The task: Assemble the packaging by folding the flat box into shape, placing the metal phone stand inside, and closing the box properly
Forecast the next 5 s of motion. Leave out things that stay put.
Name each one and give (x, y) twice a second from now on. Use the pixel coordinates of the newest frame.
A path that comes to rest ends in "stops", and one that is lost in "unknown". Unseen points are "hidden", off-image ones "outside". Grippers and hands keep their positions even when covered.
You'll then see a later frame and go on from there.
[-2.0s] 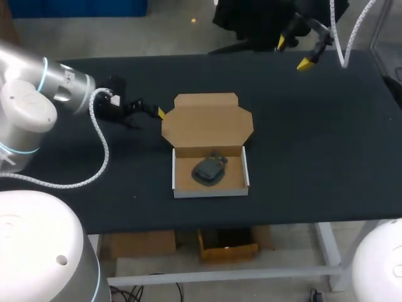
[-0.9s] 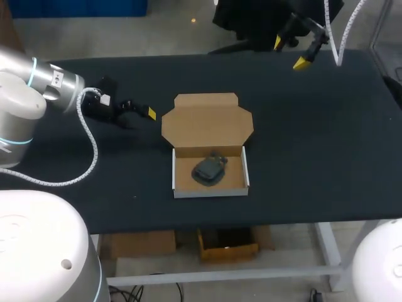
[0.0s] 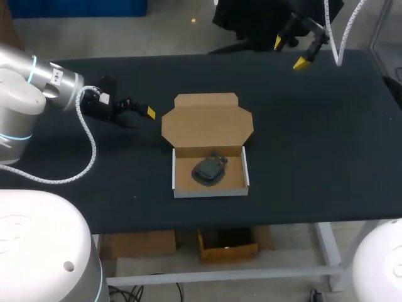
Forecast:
robot's left gripper: (142, 119) (146, 119) (158, 120) (169, 122) (177, 124) stops
robot's right gripper: (287, 55) (285, 55) (280, 52) (278, 52) (273, 52) (272, 52) (271, 52) (270, 52) (270, 52) (267, 49) (258, 47)

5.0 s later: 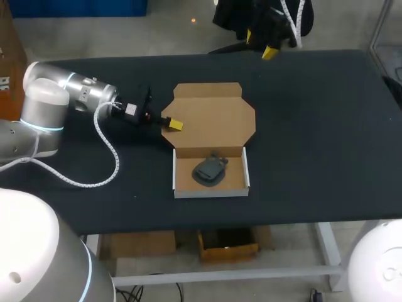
white cardboard mailer box: (209, 141) (209, 141) (208, 141) (210, 144) (213, 146) (214, 147) (214, 149) stops
robot's left gripper: (178, 125) (178, 125) (176, 128) (179, 130) (181, 131) (181, 133) (181, 134) stops
robot's right gripper: (258, 47) (244, 48) (246, 52) (241, 52) (237, 52) (237, 51) (236, 52) (234, 52) (230, 51) (223, 52) (222, 56)

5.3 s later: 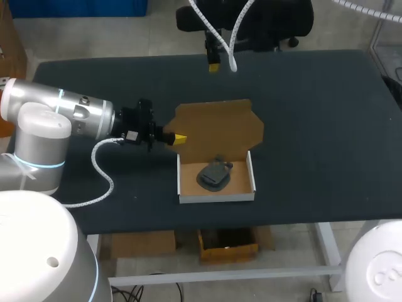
robot's right gripper: (212, 60) (204, 74) (207, 86) (213, 92) (214, 100) (214, 104) (213, 106) (215, 110) (215, 113) stops

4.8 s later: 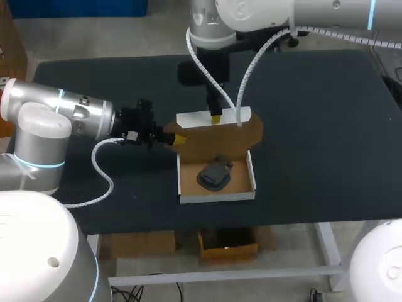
white cardboard mailer box: (215, 155) (215, 154) (215, 154) (215, 154) (215, 154) (215, 154) (215, 154) (216, 159) (218, 167) (219, 174) (220, 176)
robot's left gripper: (181, 137) (181, 137) (180, 137) (181, 137) (181, 137) (181, 137) (181, 137) (182, 138) (183, 145) (184, 155) (186, 159)
robot's right gripper: (214, 114) (213, 115) (211, 114) (208, 112) (209, 103) (215, 88) (217, 88) (222, 87) (228, 88) (230, 97) (236, 105)

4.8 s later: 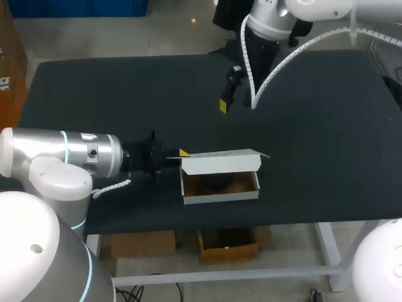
robot's left gripper: (185, 158) (186, 159) (187, 163) (189, 167) (189, 165) (189, 159) (188, 163) (188, 165) (188, 165) (188, 166) (181, 166)
robot's right gripper: (237, 104) (235, 104) (235, 111) (245, 117) (244, 124) (252, 134) (258, 149) (260, 157) (261, 164) (263, 167) (263, 166)

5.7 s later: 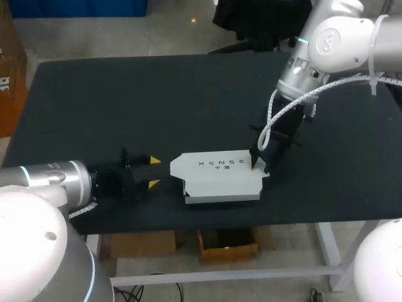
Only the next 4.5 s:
robot's left gripper: (155, 171) (148, 158) (156, 159) (161, 155) (162, 147) (165, 144) (172, 150) (171, 149) (173, 147) (178, 150)

